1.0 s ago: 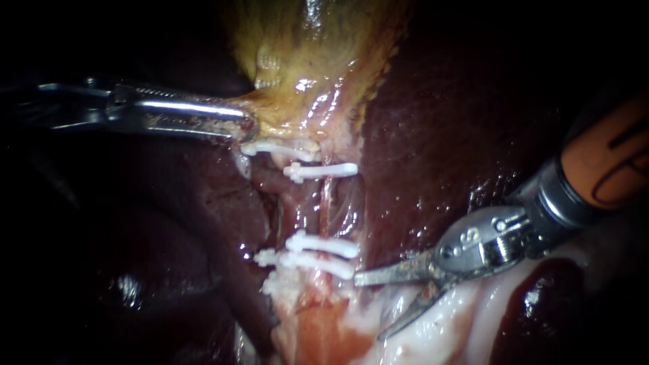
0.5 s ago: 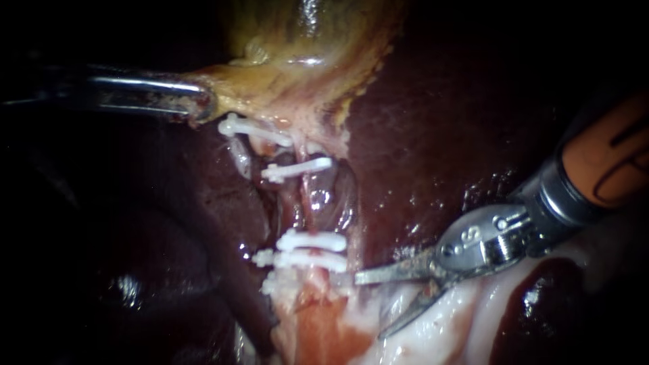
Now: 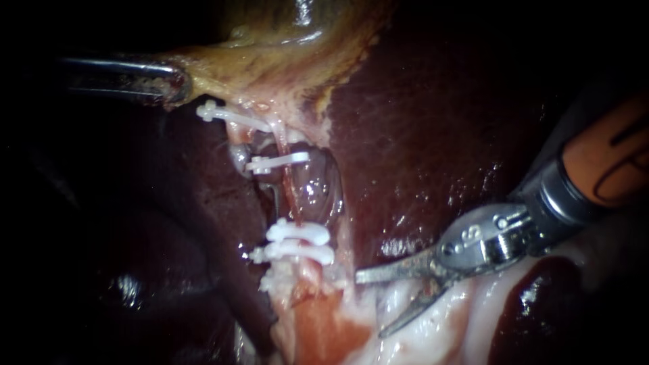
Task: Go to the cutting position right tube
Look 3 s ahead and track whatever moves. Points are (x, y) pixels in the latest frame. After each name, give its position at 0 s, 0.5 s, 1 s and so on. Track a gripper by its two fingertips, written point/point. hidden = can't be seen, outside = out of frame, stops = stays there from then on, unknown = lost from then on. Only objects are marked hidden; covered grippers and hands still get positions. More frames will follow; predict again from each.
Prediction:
thin red tube with white clips: (292, 199) (289, 197) (289, 197) (290, 197) (286, 200) (279, 205) (274, 208)
right gripper: (356, 276)/(379, 336) (355, 202)/(360, 257) (298, 178)/(291, 224) (252, 170)/(242, 214) (228, 177)/(221, 224) (214, 187)/(211, 237) (206, 193)/(205, 244)

